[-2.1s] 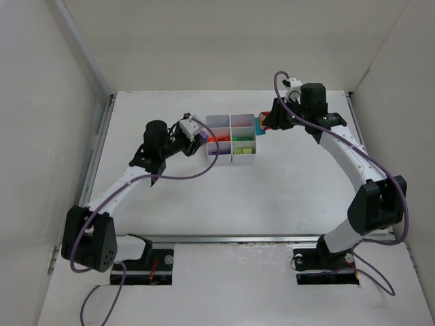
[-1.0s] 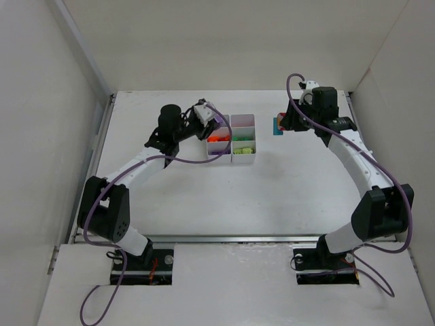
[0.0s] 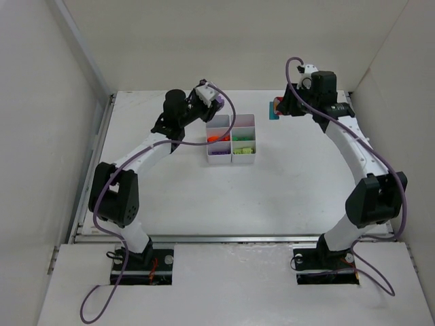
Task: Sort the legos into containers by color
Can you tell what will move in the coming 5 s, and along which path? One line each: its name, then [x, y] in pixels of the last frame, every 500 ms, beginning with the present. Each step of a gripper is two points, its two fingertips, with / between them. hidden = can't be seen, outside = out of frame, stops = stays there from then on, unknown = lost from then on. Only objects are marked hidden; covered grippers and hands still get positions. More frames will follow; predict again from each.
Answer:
purple lego piece: [219, 102] [217, 100] [214, 97] [212, 101] [208, 109] [209, 120] [215, 136] [218, 145] stops
teal lego piece: [273, 111] [271, 109] [269, 107] [272, 117] [275, 129] [274, 134] [271, 135] stops
red rounded lego piece: [279, 105] [277, 104] [275, 102] [277, 112] [281, 124] [280, 129] [277, 130] stops
robot's left gripper: [216, 97]/[221, 103] [214, 92]/[219, 97] [209, 90]/[215, 95] [207, 97]/[213, 101] [204, 103]/[210, 107] [203, 112]/[209, 117] [216, 132]/[219, 138] [219, 139]/[221, 146] stops
robot's right gripper: [277, 107]/[284, 107] [274, 101]/[280, 100] [272, 101]/[279, 101] [275, 112]/[283, 111] [281, 127]/[288, 127] [277, 130]/[284, 130] stops

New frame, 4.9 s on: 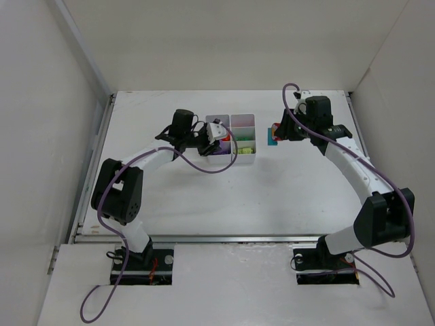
teal lego piece: [271, 137] [265, 135] [249, 130] [231, 121] [221, 121] [212, 121] hidden hidden hidden hidden hidden
red rounded lego piece: [277, 132] [271, 129] [255, 123] [244, 115] [250, 113] [256, 110] [260, 109] [264, 109] [266, 109] stops
robot's left gripper: [220, 141]/[221, 148] [217, 135]/[222, 157] [226, 122]/[228, 147] [227, 107]/[233, 133] [228, 113]/[232, 130] [216, 114]/[224, 128] [206, 116]/[218, 124] [200, 116]/[215, 116] [198, 118]/[213, 116] [206, 117]/[221, 113] [206, 122]/[221, 118]
robot's right gripper: [275, 133]/[282, 133] [275, 131]/[283, 131] [257, 125]/[263, 123] [234, 120]/[239, 119] [232, 118]/[238, 117] [244, 115]/[249, 116] [258, 109]/[265, 110] [262, 109]/[269, 111] [264, 110]/[270, 112] [266, 109]/[272, 111] [268, 110]/[275, 111]

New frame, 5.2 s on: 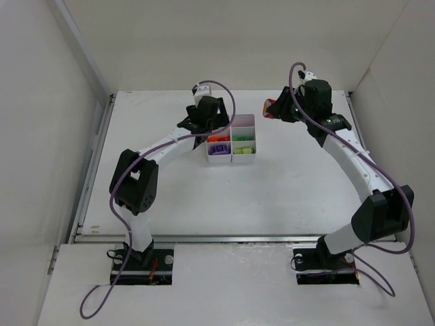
red rounded lego piece: [269, 109] [267, 111] [264, 112] [260, 113] [258, 116] [253, 119] [247, 122] hidden hidden hidden hidden
robot's left gripper: [205, 122]/[224, 117] [206, 120]/[226, 119] [188, 117]/[212, 118] [169, 134]/[194, 134] [168, 137]/[193, 137] [167, 138]/[192, 137] [166, 140]/[190, 139] [162, 140]/[186, 139] stops
robot's right gripper: [268, 109]/[274, 110] [266, 111]/[272, 111] [262, 118]/[267, 112] [261, 117]/[265, 110] [259, 120]/[263, 113] [259, 120]/[262, 112] [249, 120]/[249, 112] [245, 121]/[244, 113] [246, 129]/[244, 110] [245, 120]/[248, 96] [308, 90]/[334, 87]

